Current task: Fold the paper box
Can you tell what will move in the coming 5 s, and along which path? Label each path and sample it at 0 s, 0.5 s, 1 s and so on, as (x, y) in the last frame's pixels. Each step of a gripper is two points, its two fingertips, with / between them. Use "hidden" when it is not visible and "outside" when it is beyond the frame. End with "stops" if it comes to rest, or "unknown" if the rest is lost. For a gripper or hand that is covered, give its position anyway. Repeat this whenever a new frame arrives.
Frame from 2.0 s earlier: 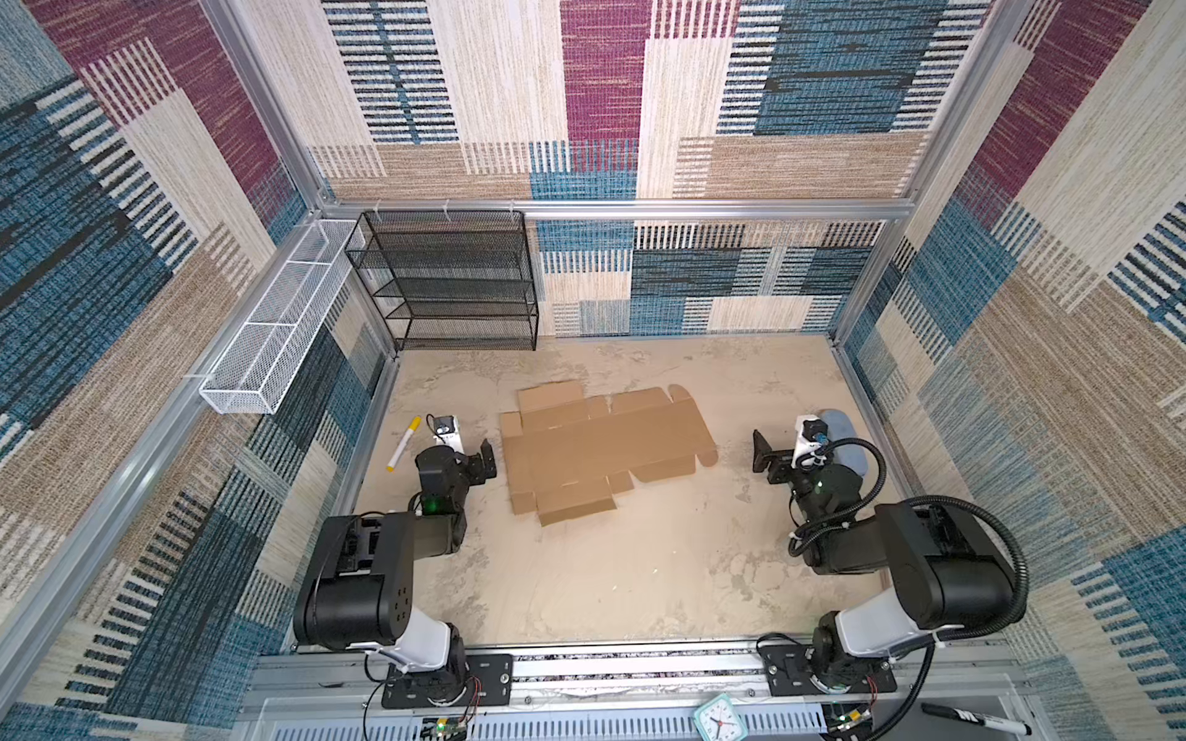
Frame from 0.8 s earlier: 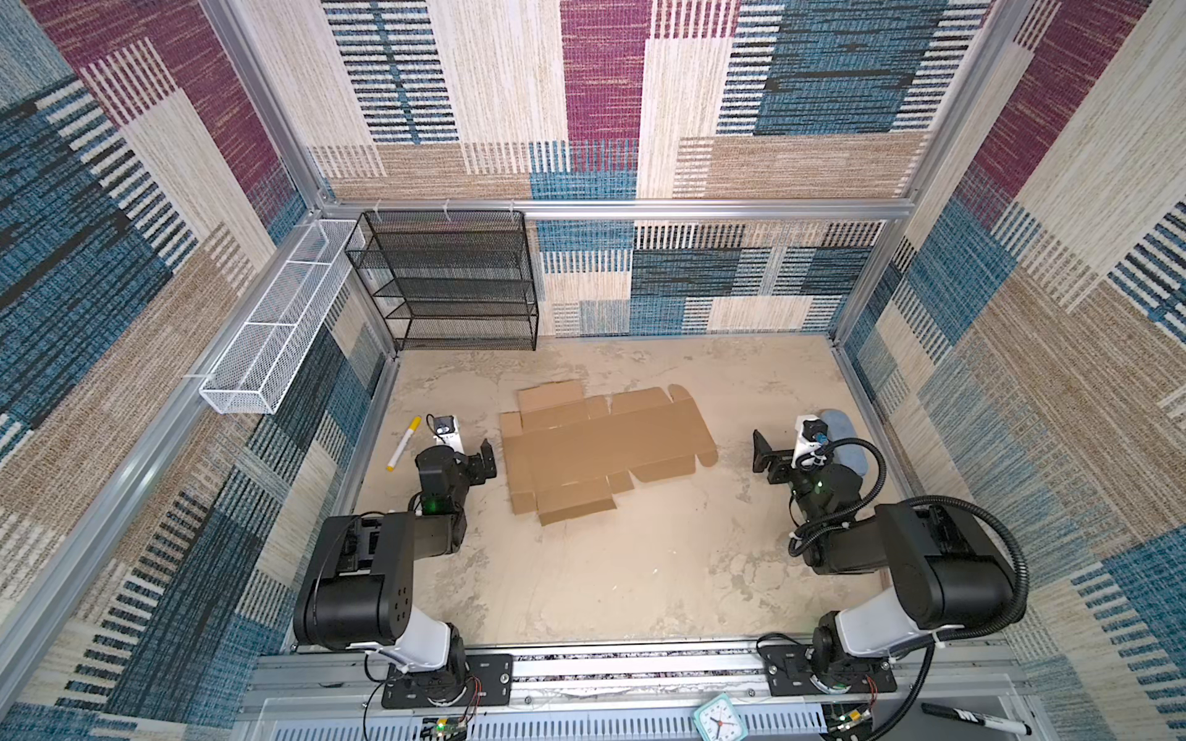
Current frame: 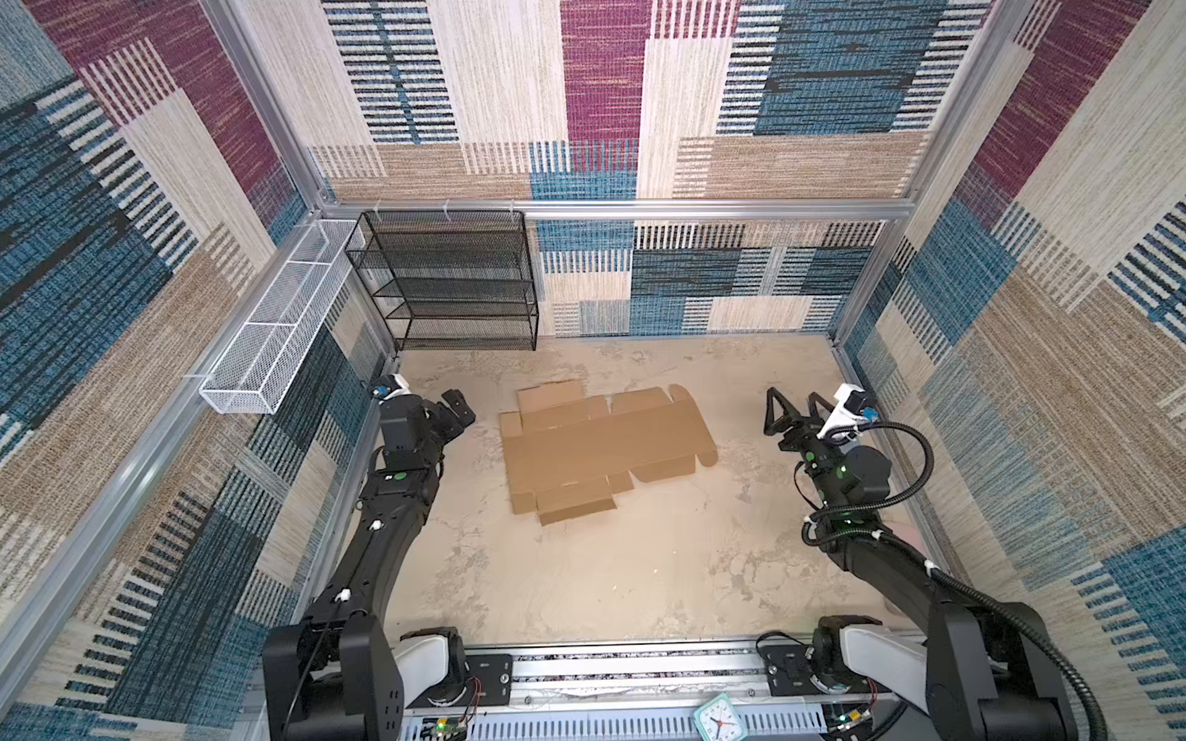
brown cardboard box: (600, 446) (600, 446) (600, 446) (600, 446) (600, 442) (600, 436) (600, 431) (596, 438) (615, 452) (635, 462) (643, 474)
robot's left gripper: (420, 420)/(460, 394) (470, 485)/(496, 450) (493, 497)/(519, 468) (498, 491)/(522, 466) (509, 478)/(526, 462) (517, 470)/(522, 465) (519, 453)/(520, 452) (505, 436)/(507, 435) (539, 411)/(541, 412) (594, 404)/(595, 405) (623, 412)/(624, 413)
robot's right gripper: (773, 390)/(812, 394) (714, 387)/(743, 394) (688, 416)/(720, 420) (689, 422)/(722, 427) (687, 428)/(720, 433) (685, 428)/(718, 433) (684, 428)/(716, 433) (674, 416)/(705, 416) (662, 422)/(693, 413) (663, 426)/(682, 441) (655, 426)/(664, 452)

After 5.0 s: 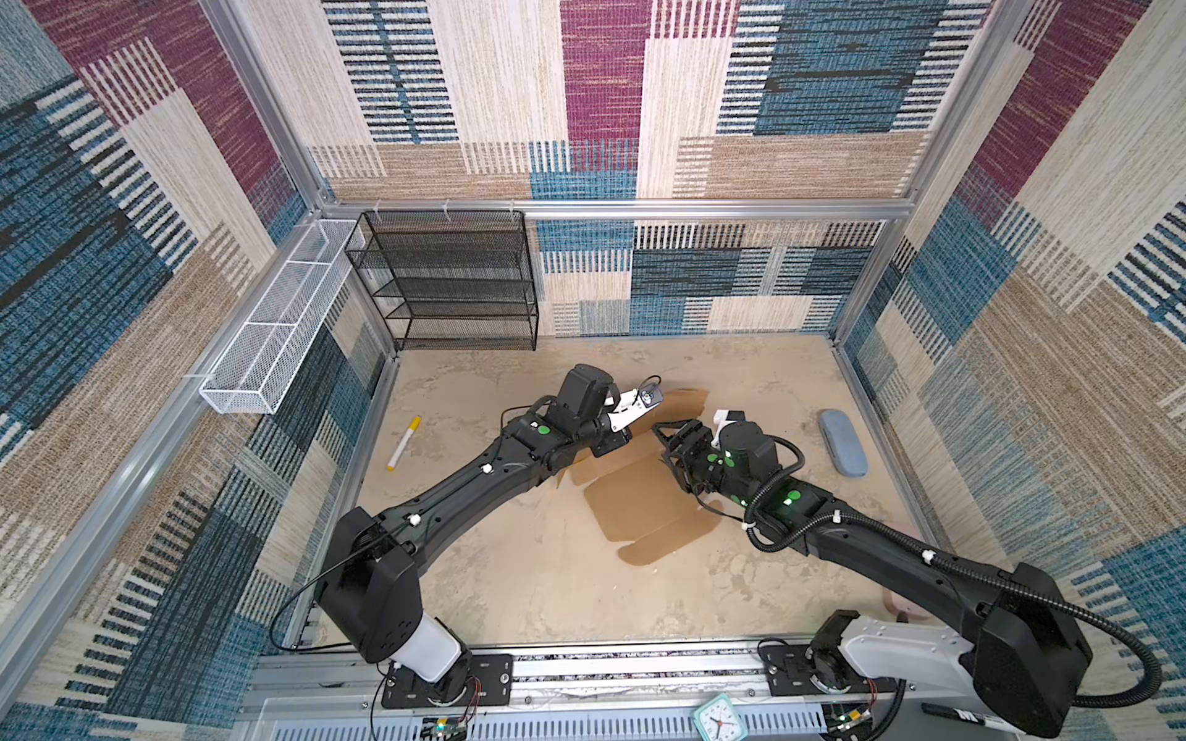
brown cardboard box: (643, 474) (647, 480) (647, 482) (649, 482) (657, 480) (678, 477) (699, 474) (707, 479) stops
robot's left gripper: (623, 412)/(624, 413) (630, 426)/(631, 428) (629, 430)/(630, 432) (630, 432)/(631, 434) (627, 429)/(628, 432) (578, 387)/(618, 425) (518, 397)/(564, 418) (537, 429)/(577, 446) (579, 453)/(607, 474) (593, 447)/(618, 472) (603, 448)/(625, 472)
robot's right gripper: (655, 426)/(664, 452) (650, 414)/(657, 438) (643, 413)/(647, 426) (644, 415)/(646, 421) (643, 416)/(643, 417) (668, 406)/(669, 407) (710, 377)/(710, 378) (716, 418)/(716, 419) (715, 410)/(715, 411) (712, 412)/(712, 413) (707, 415)/(708, 416)

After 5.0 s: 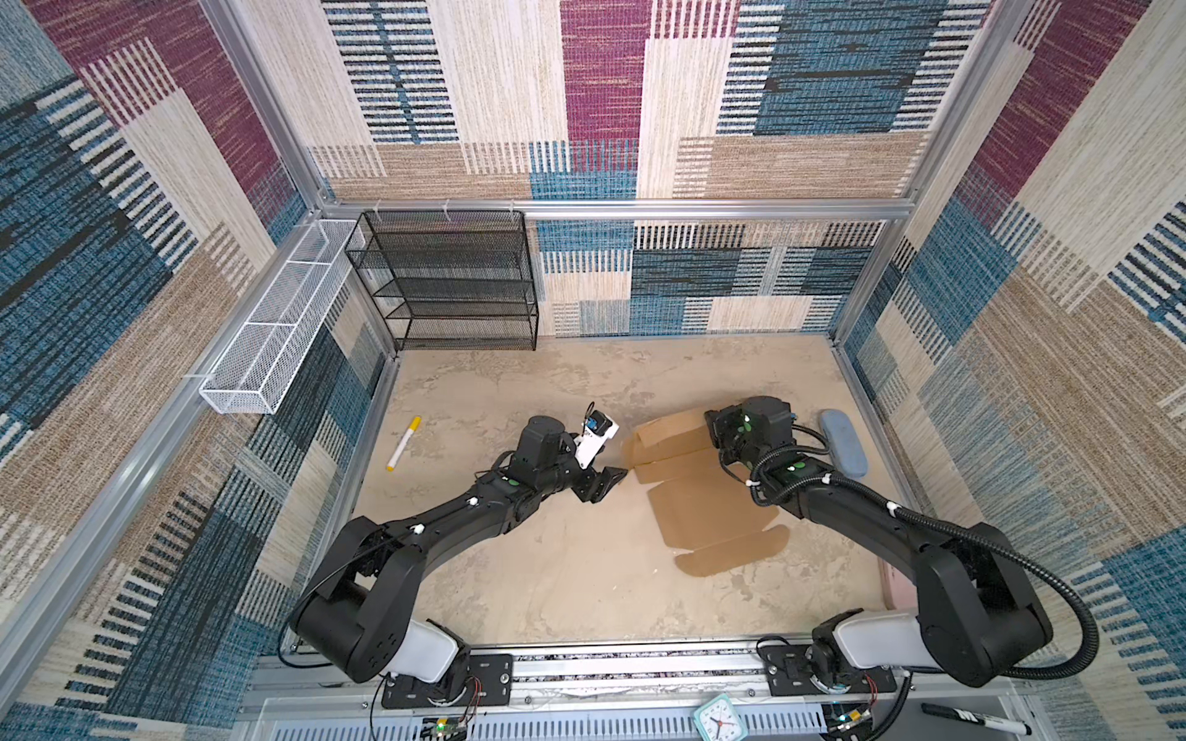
robot's left gripper: (603, 448)/(625, 472) (577, 423)/(604, 445) (593, 431)/(617, 455) (600, 431)/(624, 454) (611, 433)/(635, 457) (615, 438)/(639, 462) (623, 440)/(644, 465) (636, 447)/(654, 472) (632, 454)/(650, 478) (619, 436)/(642, 464) (577, 425)/(608, 444)

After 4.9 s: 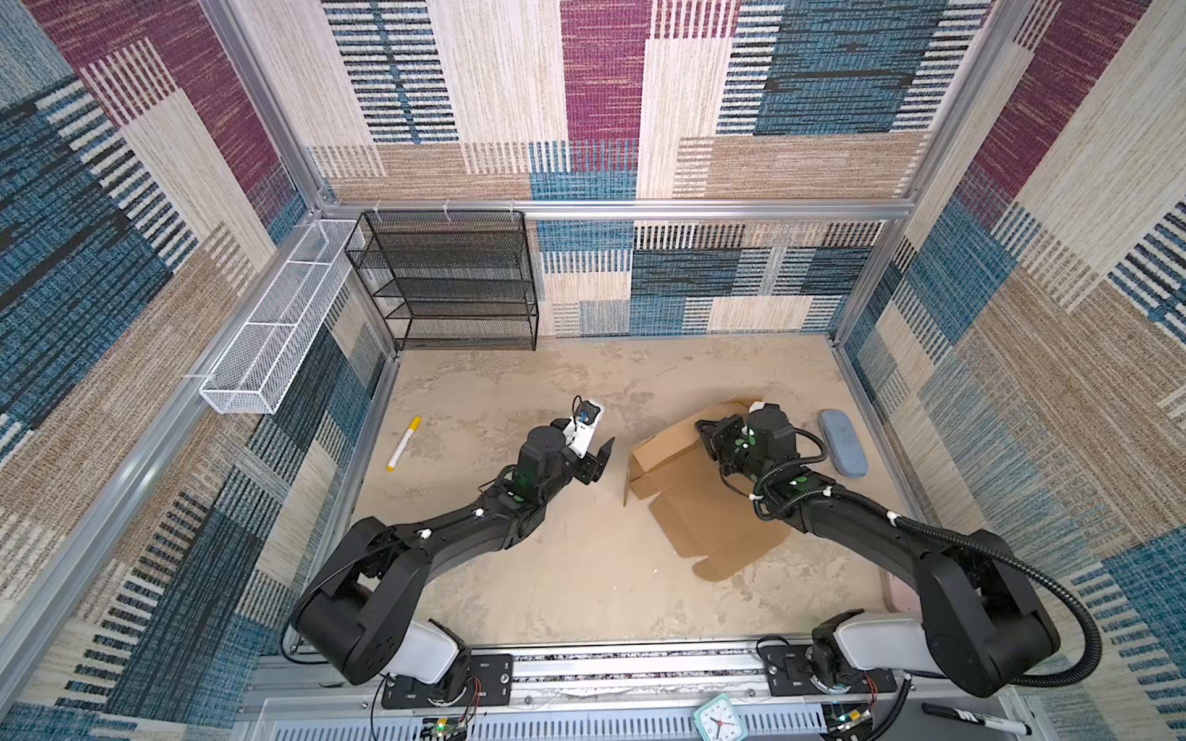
robot's left gripper: (581, 419)/(612, 439) (595, 445)/(621, 464) (604, 447)/(629, 466) (584, 436)/(615, 451) (596, 415)/(628, 411) (645, 445)/(672, 438) (650, 443)/(680, 438) (646, 446)/(677, 445) (644, 449)/(674, 448) (647, 447)/(680, 448) (648, 453)/(685, 455)

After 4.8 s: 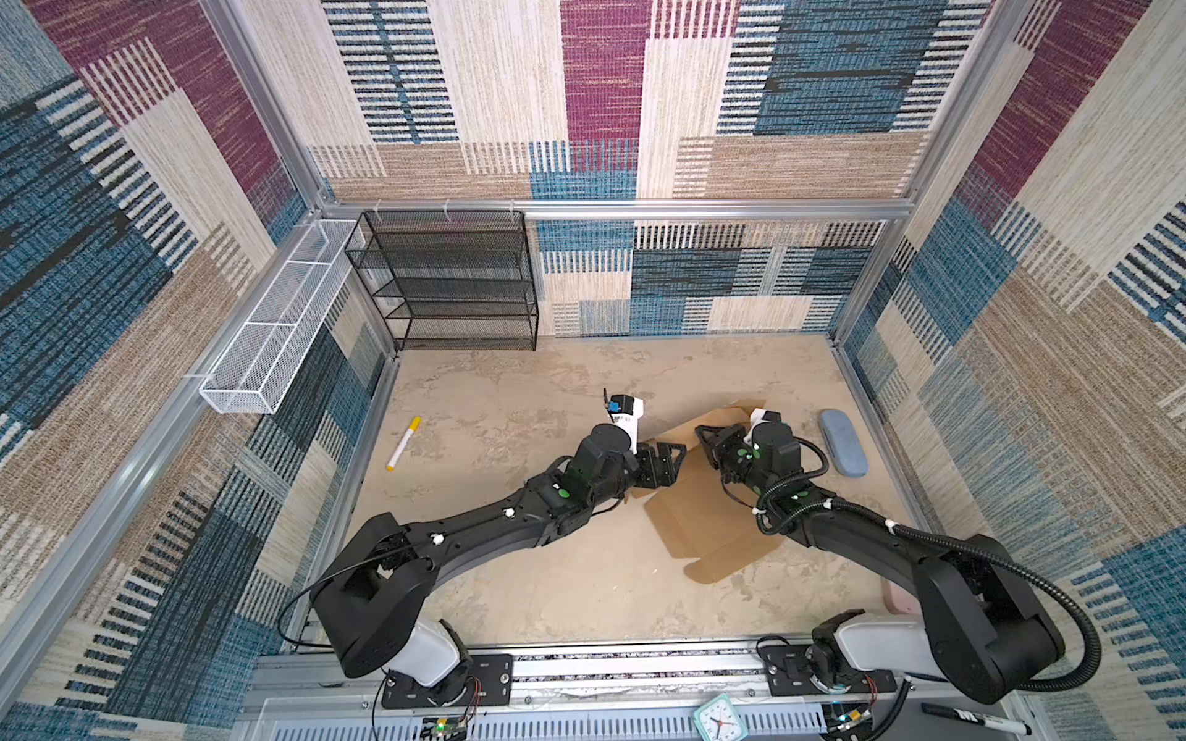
robot's left gripper: (649, 447)/(685, 449) (651, 458)/(688, 459) (652, 457)/(685, 458) (657, 454)/(679, 453) (657, 448)/(679, 446) (658, 444)/(678, 443) (589, 443)/(620, 442) (555, 463)/(589, 468) (587, 439)/(616, 453) (593, 439)/(620, 455) (609, 453)/(634, 472)

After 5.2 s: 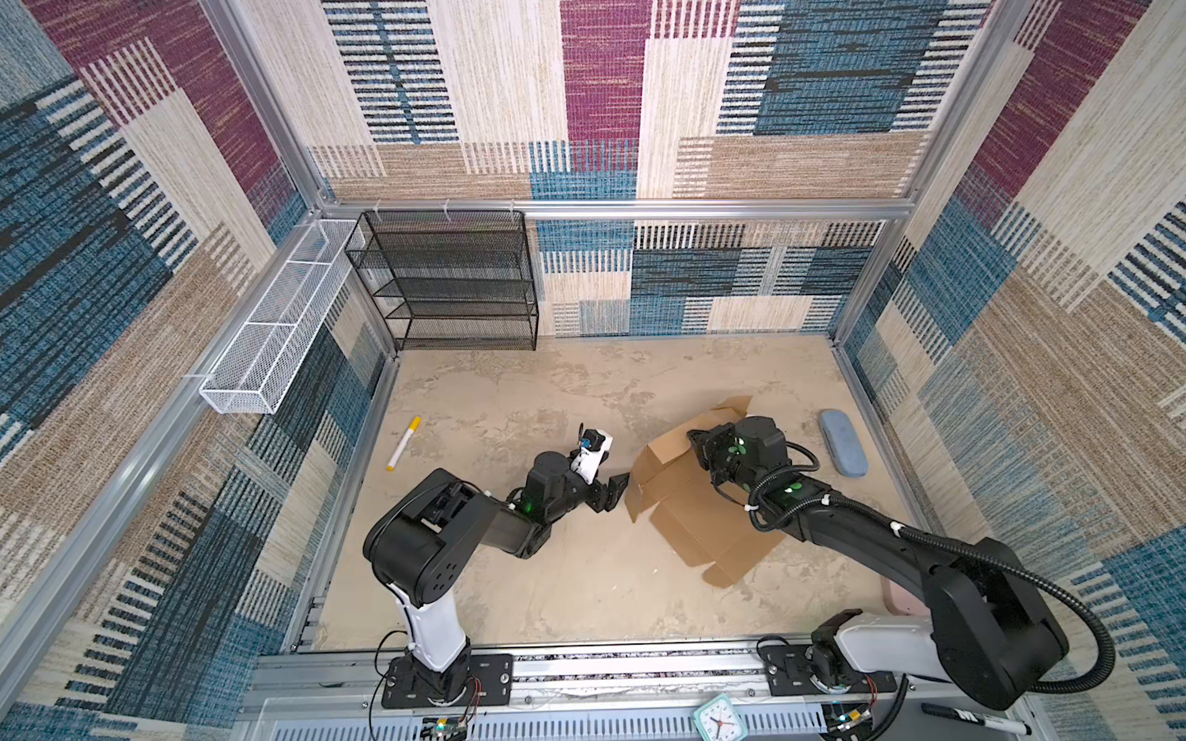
robot's left gripper: (609, 456)/(634, 476) (612, 470)/(635, 489) (611, 471)/(634, 487) (586, 459)/(619, 466) (637, 530)/(672, 535) (640, 532)/(673, 526) (627, 506)/(663, 500) (607, 491)/(649, 495) (627, 479)/(664, 491) (618, 477)/(642, 487) (611, 470)/(624, 475)

